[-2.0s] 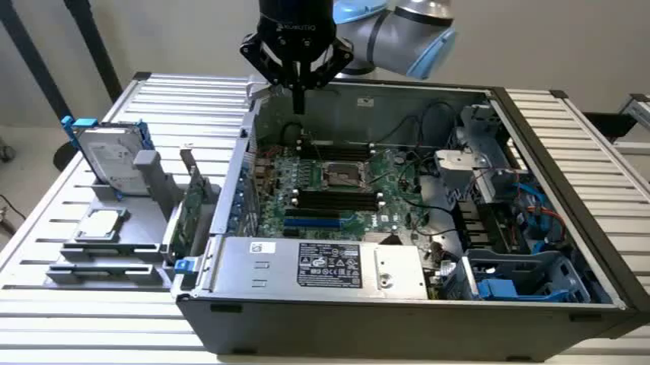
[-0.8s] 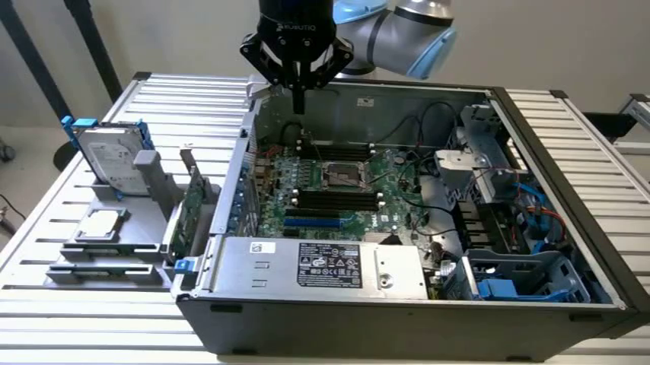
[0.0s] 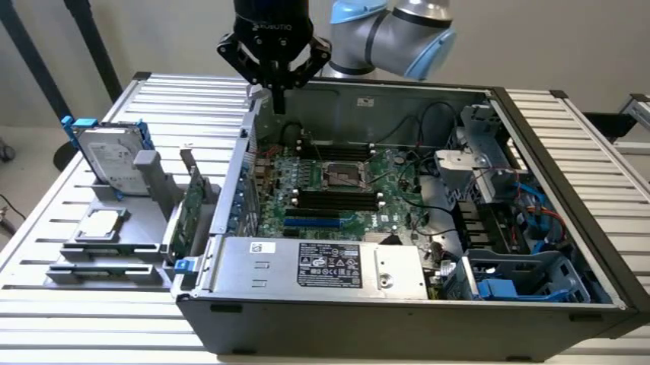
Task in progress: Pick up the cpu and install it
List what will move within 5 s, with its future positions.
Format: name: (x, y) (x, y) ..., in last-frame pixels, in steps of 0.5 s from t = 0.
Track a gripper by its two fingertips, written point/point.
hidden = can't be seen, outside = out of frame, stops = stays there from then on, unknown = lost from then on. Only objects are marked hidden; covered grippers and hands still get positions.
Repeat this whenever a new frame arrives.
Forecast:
gripper: (282, 111)/(282, 111) (265, 111)/(264, 111) (248, 112)/(247, 112) (230, 114)/(230, 114) (214, 117)/(213, 117) (197, 119)/(196, 119) (180, 121)/(179, 121) (163, 124)/(163, 124) (147, 126)/(147, 126) (131, 129)/(130, 129) (113, 131)/(113, 131)

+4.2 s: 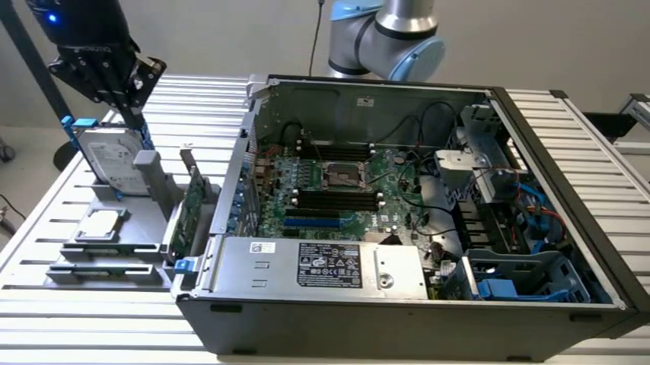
gripper: (140, 127)/(140, 127) (124, 130)/(123, 130) (107, 132)/(106, 132) (91, 135)/(90, 135) (75, 138)/(75, 138) (72, 138)/(72, 138) (72, 138)/(71, 138) (72, 138)/(71, 138) (74, 142)/(67, 141) (80, 152)/(57, 150) (87, 158)/(51, 156)

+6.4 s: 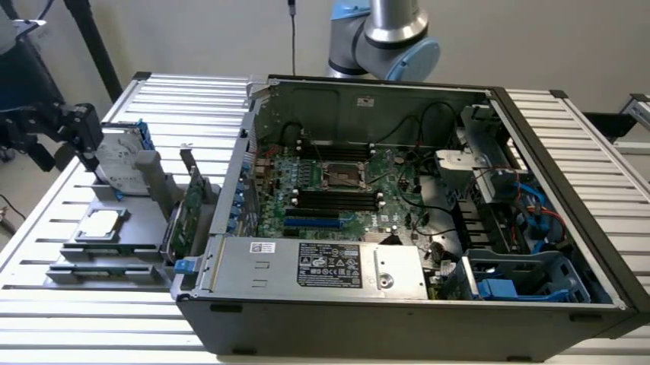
gripper: (94, 169)/(54, 169) (91, 173)/(52, 173) (94, 178)/(55, 178) (97, 182)/(58, 182) (100, 186)/(62, 186) (104, 190)/(66, 190) (108, 194)/(71, 194) (110, 199)/(74, 199) (111, 206)/(74, 206) (112, 211)/(75, 211) (114, 215)/(78, 214)

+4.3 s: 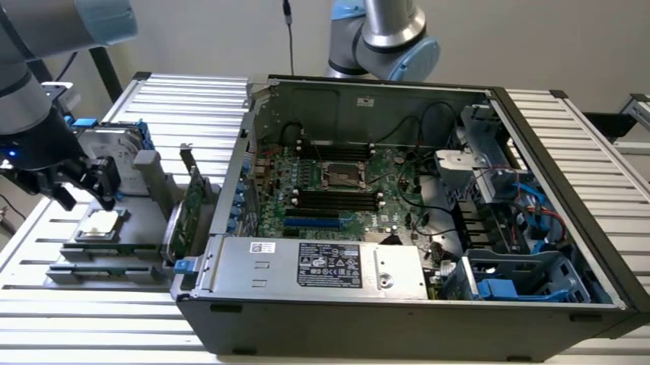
gripper: (111, 209)/(75, 209) (113, 213)/(76, 213) (116, 217)/(80, 216) (116, 219)/(80, 218) (117, 220)/(81, 219) (118, 223)/(82, 222) stops

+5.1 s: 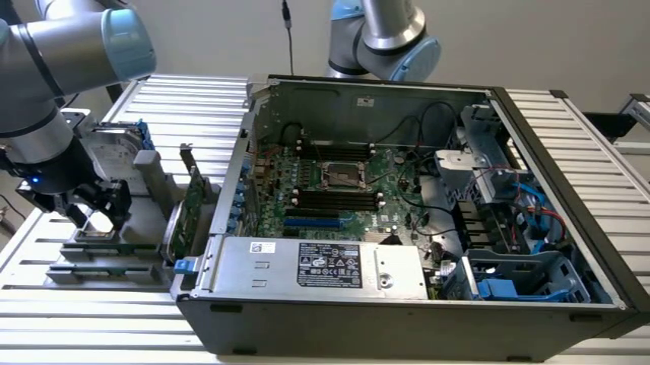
silver square CPU: (101, 224) (101, 224) (101, 224) (101, 224) (101, 224) (101, 224) (95, 218) (90, 210) (84, 201) (80, 190) (77, 181)
gripper: (120, 227)/(85, 226) (120, 227)/(86, 226) (118, 227)/(88, 226) (118, 227)/(88, 227) (118, 227)/(89, 227) (118, 227)/(89, 226) (115, 223)/(86, 222) (109, 214)/(79, 214) (104, 205)/(73, 205) (101, 195)/(68, 195) (98, 185)/(64, 185)

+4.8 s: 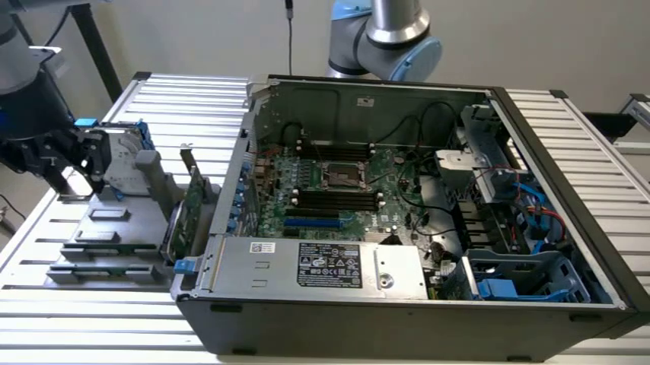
silver square CPU: (78, 186) (75, 175) (72, 163) (71, 149) (81, 136) (90, 122) (100, 109) (114, 99) (135, 99) (157, 99) (176, 99)
gripper: (99, 189)/(66, 189) (96, 178)/(61, 178) (94, 166)/(58, 166) (95, 153)/(58, 154) (102, 140)/(63, 140) (112, 125)/(72, 125) (125, 110)/(83, 110) (142, 102)/(100, 102) (162, 102)/(120, 101) (182, 102)/(141, 101) (202, 102)/(161, 102)

